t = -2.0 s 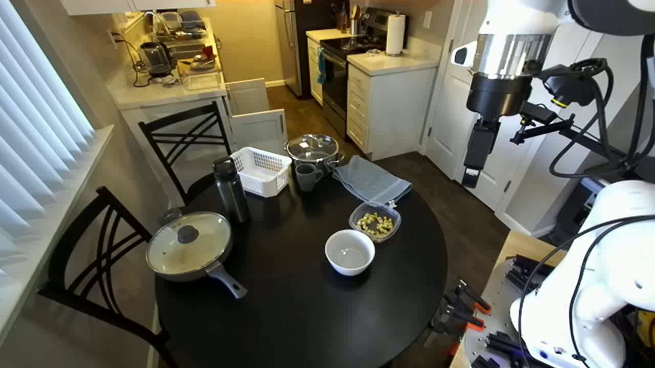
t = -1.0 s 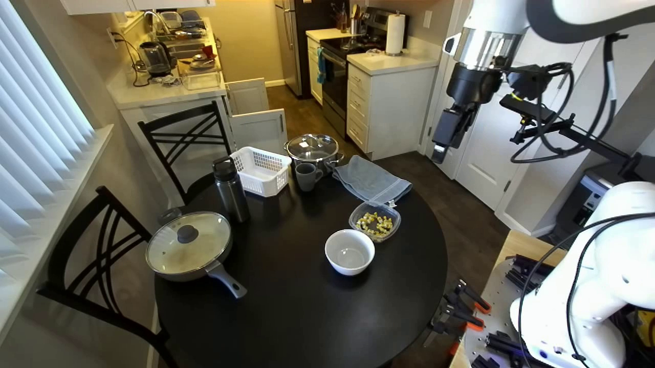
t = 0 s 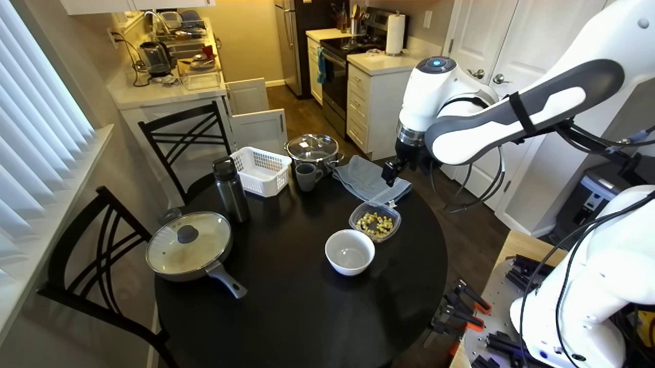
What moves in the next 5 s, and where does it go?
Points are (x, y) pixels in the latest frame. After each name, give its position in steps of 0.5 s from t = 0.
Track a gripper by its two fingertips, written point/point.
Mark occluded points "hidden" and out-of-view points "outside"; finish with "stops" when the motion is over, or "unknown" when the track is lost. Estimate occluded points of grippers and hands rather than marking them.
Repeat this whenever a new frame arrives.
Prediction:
gripper: (412, 170)/(391, 184) (411, 170)/(390, 184) (411, 191)/(391, 203) (401, 207)/(381, 216) (384, 209)/(365, 217) (378, 215)/(358, 222) (373, 220)/(363, 224) (373, 225)/(371, 226) (373, 217)/(373, 218) (364, 211)/(363, 211) (360, 232)/(359, 233)

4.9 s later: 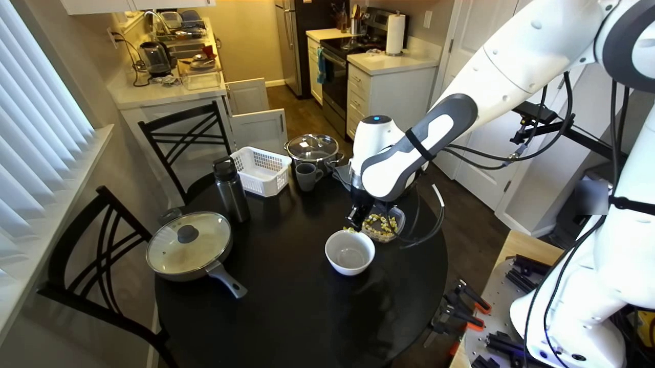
gripper: (358, 229)/(358, 230) (367, 222)/(361, 229) (396, 197)/(381, 209) (401, 211)/(383, 224) (397, 222)/(380, 232) (391, 227)/(381, 232) (385, 228)/(383, 230) (379, 221)/(379, 221) (368, 210)/(368, 210) (356, 229)/(356, 229) (364, 232)/(360, 236)

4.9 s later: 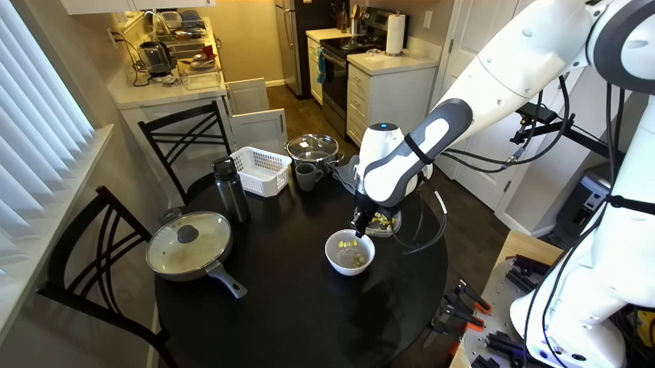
gripper: (361, 234)/(359, 236) (381, 210)/(372, 218) (403, 196)/(385, 208) (396, 207)/(378, 218) (387, 214)/(370, 224) (384, 220)/(373, 226) (380, 222)/(376, 224) (374, 214)/(371, 216) (361, 207)/(358, 209) (357, 222)/(352, 227) (367, 216)/(355, 227)

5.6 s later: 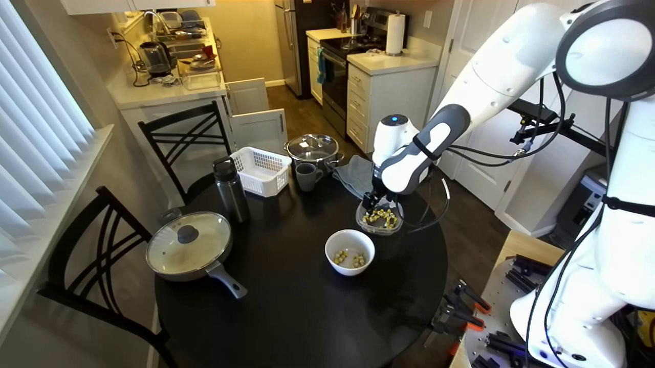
gripper: (388, 201)/(371, 213) (393, 205)/(375, 215) (391, 213)/(373, 223) (384, 219)/(374, 224) (377, 221)/(375, 222) (374, 221)/(373, 222) (374, 209)/(363, 214) (384, 202)/(365, 211) (392, 202)/(373, 211) stops

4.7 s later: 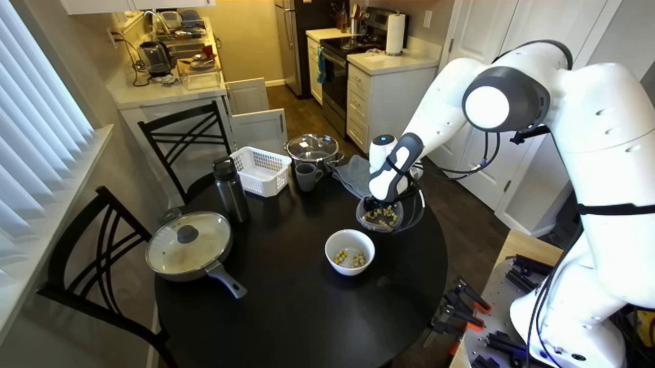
yellow cereal pieces: (370, 228) (371, 229) (370, 229) (369, 230) (368, 230) (365, 229) (362, 234) (359, 244) stops
gripper: (392, 207)/(373, 215) (389, 210)/(371, 217) (382, 213)/(372, 216) (377, 214)/(374, 215) (370, 211)/(367, 213) (368, 211)/(365, 213) (359, 223)/(357, 226) (359, 227)/(353, 236) (369, 214)/(358, 230) (391, 198)/(377, 211) (399, 208)/(383, 220)

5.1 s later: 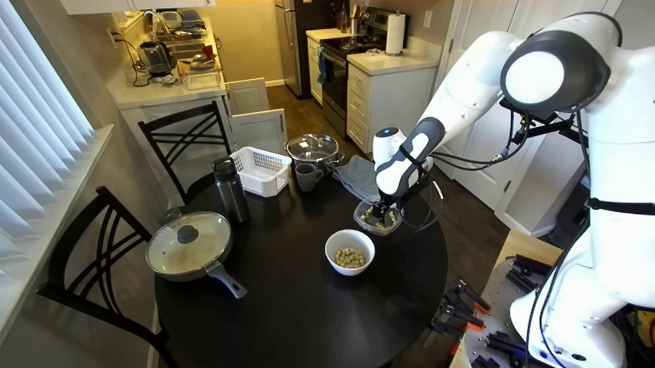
gripper: (399, 209)/(383, 222) (400, 214)/(385, 226) (399, 216)/(384, 229) (394, 223)/(386, 230) (391, 227)/(388, 229) (385, 218)/(382, 220) (376, 208)/(373, 210) (359, 218)/(357, 221) (357, 223)/(353, 228) (376, 206)/(366, 218) (398, 196)/(383, 210)

